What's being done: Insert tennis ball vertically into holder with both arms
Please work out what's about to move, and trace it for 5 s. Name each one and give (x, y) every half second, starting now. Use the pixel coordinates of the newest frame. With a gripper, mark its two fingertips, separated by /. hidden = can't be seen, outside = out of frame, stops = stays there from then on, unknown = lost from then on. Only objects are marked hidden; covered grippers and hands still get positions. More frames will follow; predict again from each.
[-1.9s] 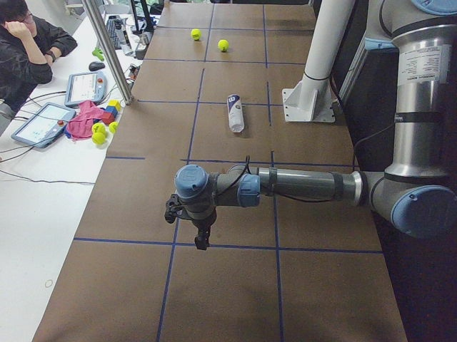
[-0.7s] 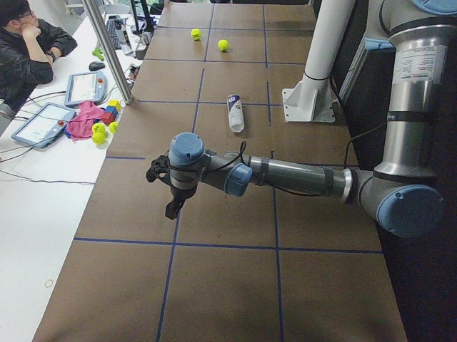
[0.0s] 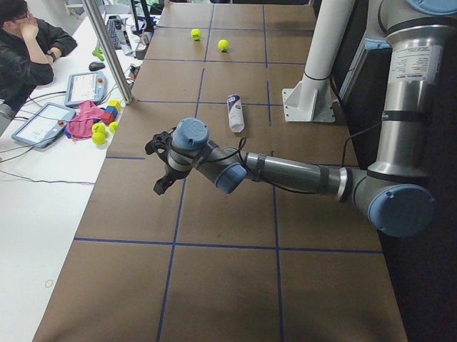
robot's left gripper: (162, 188)/(180, 172) (170, 133)/(189, 124) (193, 97)/(211, 90) (212, 89)/(228, 81) (214, 84)/(231, 77) (221, 89)/(237, 85) (227, 93)/(243, 92) (230, 97)/(245, 97) (228, 99)/(244, 99) (226, 104)/(241, 104) (225, 108)/(239, 108)

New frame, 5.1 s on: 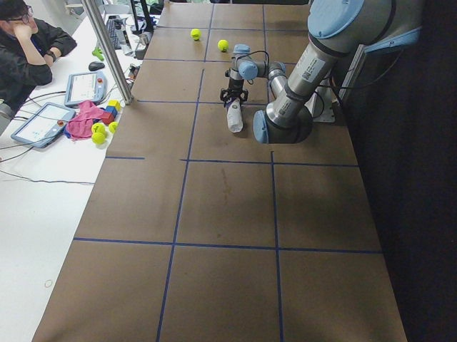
clear tennis ball can: (234, 114) (231, 101) (228, 88) (226, 76) (225, 68) (224, 64) (224, 73) (224, 82) stops
robot's left gripper: (225, 108)/(239, 108) (226, 105)/(238, 105) (222, 84)/(235, 85) (217, 61)/(229, 61) (217, 45)/(229, 44) (216, 49)/(229, 47) (213, 66)/(225, 63) (215, 73)/(228, 70) stops
robot's right gripper: outside outside outside outside outside outside outside outside outside (220, 4)/outside (224, 9)/(220, 4)

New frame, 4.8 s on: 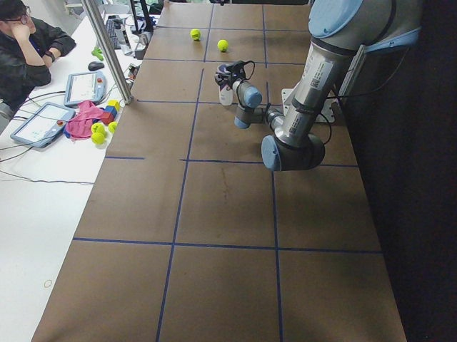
robot's right gripper: (222, 6)/(218, 2) (224, 16)/(221, 10) (225, 28)/(221, 21) (226, 38)/(222, 32) (224, 44)/(220, 37) (227, 48)/(223, 41) (226, 50)/(222, 43) (224, 48)/(221, 43) (223, 42)/(221, 38) (226, 47)/(225, 43) (230, 49)/(230, 44)

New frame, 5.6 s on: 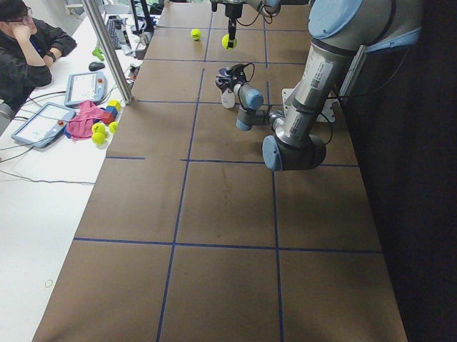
yellow tennis ball: (229, 41) (226, 47) (223, 53) (222, 63) (226, 84) (228, 100) stops
robot's right gripper: (230, 48)/(230, 43) (224, 54)/(224, 49) (221, 60)/(221, 54) (222, 65)/(222, 58) (224, 67)/(223, 59) (224, 66)/(224, 57) (219, 59)/(218, 50) (207, 43)/(204, 33) (206, 26)/(201, 18) (208, 19)/(201, 12) (203, 24)/(196, 18)

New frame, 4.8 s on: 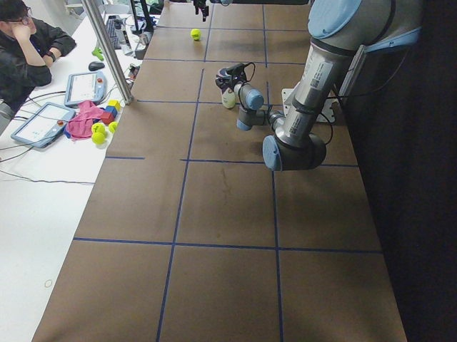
yellow tennis ball: (196, 33) (196, 33) (196, 33) (196, 33) (196, 33) (194, 33) (193, 33) (192, 32) (190, 36) (198, 38) (215, 39)
robot's right gripper: (204, 22)/(197, 16) (202, 26)/(195, 20) (201, 28)/(195, 22) (200, 31)/(194, 25) (200, 35)/(193, 28) (201, 37)/(194, 30) (202, 39)/(195, 31) (197, 38)/(192, 32) (191, 39)/(188, 34) (197, 45)/(196, 41) (218, 46)/(217, 42)

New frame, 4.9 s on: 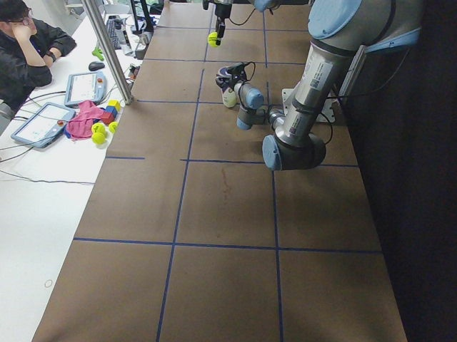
yellow tennis ball: (214, 39) (224, 42) (230, 45) (227, 51) (224, 57) (225, 68) (226, 81) (228, 91) stops
robot's left gripper: (217, 76)/(230, 70) (217, 74)/(230, 69) (217, 73)/(230, 68) (217, 74)/(231, 69) (217, 74)/(230, 70) (217, 74)/(230, 70) (217, 74)/(230, 70) (217, 74)/(231, 70) (215, 74)/(230, 69) (216, 66)/(231, 61) (216, 61)/(231, 56)
robot's right gripper: (216, 45)/(215, 41) (231, 48)/(230, 44) (234, 52)/(232, 46) (229, 60)/(228, 54) (226, 63)/(226, 57) (227, 63)/(226, 56) (226, 63)/(225, 53) (227, 62)/(225, 52) (227, 60)/(226, 50) (226, 56)/(224, 46) (218, 40)/(215, 32)

